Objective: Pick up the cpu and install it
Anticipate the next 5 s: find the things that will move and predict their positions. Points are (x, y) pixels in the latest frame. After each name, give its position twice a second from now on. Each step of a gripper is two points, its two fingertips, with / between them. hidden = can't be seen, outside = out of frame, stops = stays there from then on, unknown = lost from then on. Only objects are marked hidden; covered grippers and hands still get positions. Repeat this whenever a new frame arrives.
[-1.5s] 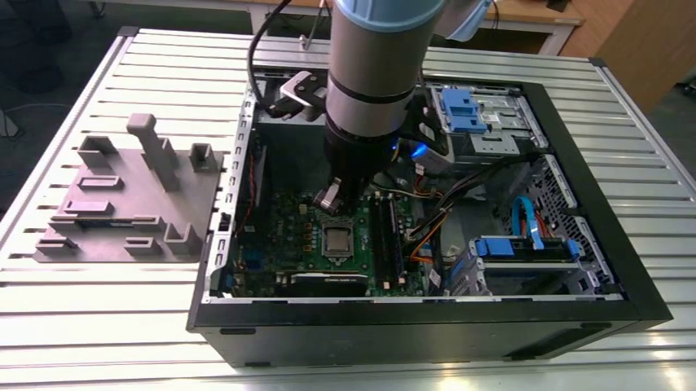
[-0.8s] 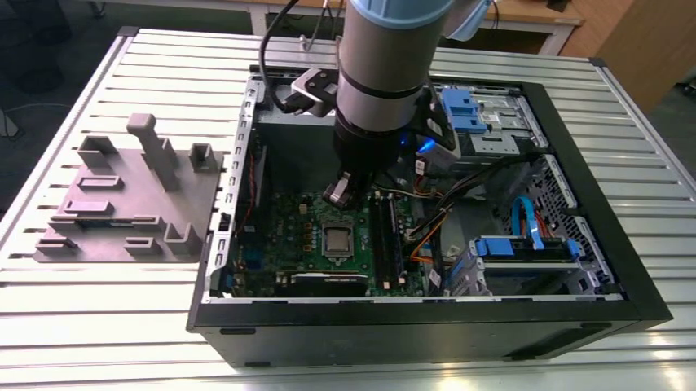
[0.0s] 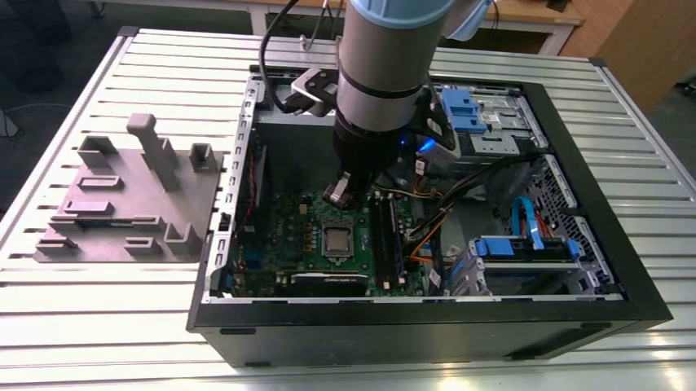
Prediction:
gripper: (357, 210)/(357, 210) (357, 210)/(357, 210) (363, 208)/(363, 208) (367, 202)/(367, 202) (369, 198)/(369, 198) (370, 197)/(370, 198) stops

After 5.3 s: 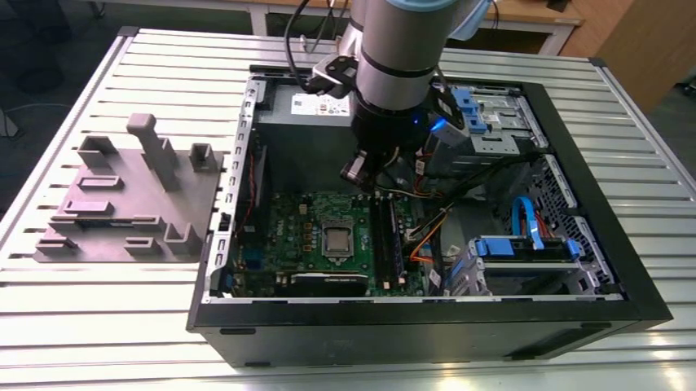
gripper: (369, 191)/(369, 191) (366, 190)/(366, 190) (365, 191)/(365, 191) (365, 195)/(365, 196) (364, 201)/(364, 201) (364, 203)/(363, 203) stops

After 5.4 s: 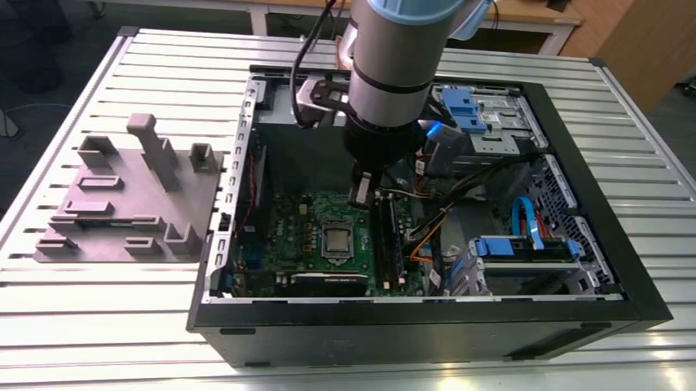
gripper: (363, 208)/(363, 208) (363, 209)/(363, 209) (363, 210)/(363, 210) (363, 211)/(363, 211) (363, 215)/(363, 215) (364, 219)/(364, 219) (364, 221)/(364, 222) (364, 223)/(364, 223) (364, 223)/(364, 223) (364, 225)/(364, 225) (364, 230)/(364, 230)

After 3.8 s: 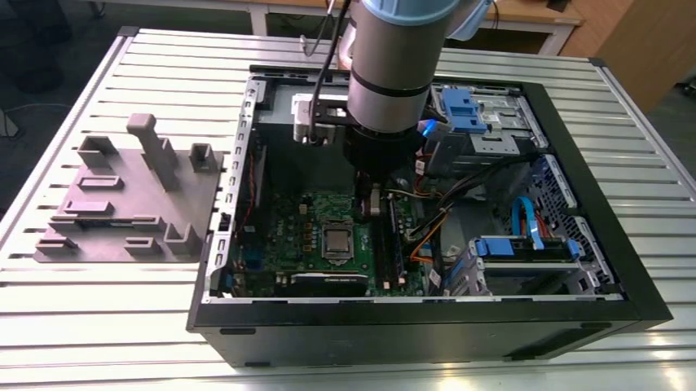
gripper: (364, 223)/(364, 223) (364, 223)/(364, 223) (364, 228)/(364, 228) (364, 232)/(364, 233) (364, 238)/(364, 238) (363, 240)/(363, 240) (363, 244)/(363, 244) (363, 248)/(363, 249) (363, 251)/(363, 251) stops

